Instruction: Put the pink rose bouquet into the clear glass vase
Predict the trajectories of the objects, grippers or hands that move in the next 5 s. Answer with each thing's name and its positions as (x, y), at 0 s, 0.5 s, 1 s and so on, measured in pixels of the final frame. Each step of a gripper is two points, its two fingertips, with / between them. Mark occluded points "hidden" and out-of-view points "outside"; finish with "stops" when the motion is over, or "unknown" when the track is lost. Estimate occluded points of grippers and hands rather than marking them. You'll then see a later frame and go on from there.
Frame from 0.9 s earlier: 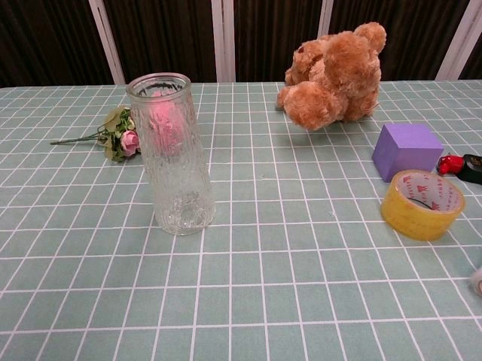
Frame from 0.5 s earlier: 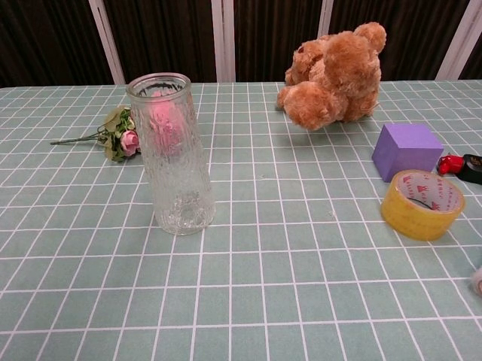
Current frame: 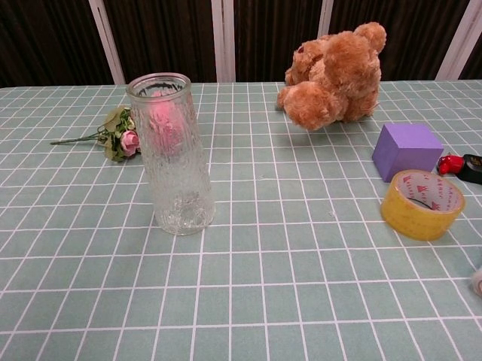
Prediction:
pink rose bouquet: (136, 129) (136, 129) (136, 129) (136, 129) (136, 129) (137, 129) (138, 126) (120, 81) (66, 31) (84, 13) (135, 15)
robot gripper: outside outside (16, 120)/(39, 47) (63, 131)/(86, 66) (109, 151)/(130, 91) (136, 158)/(154, 103) (142, 156)/(155, 116) (137, 134)/(147, 98) outside outside outside

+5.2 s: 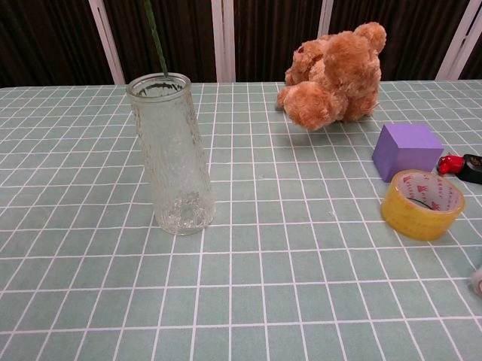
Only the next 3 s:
pink rose bouquet: (151, 17) (149, 19) (159, 37) (166, 47) stops

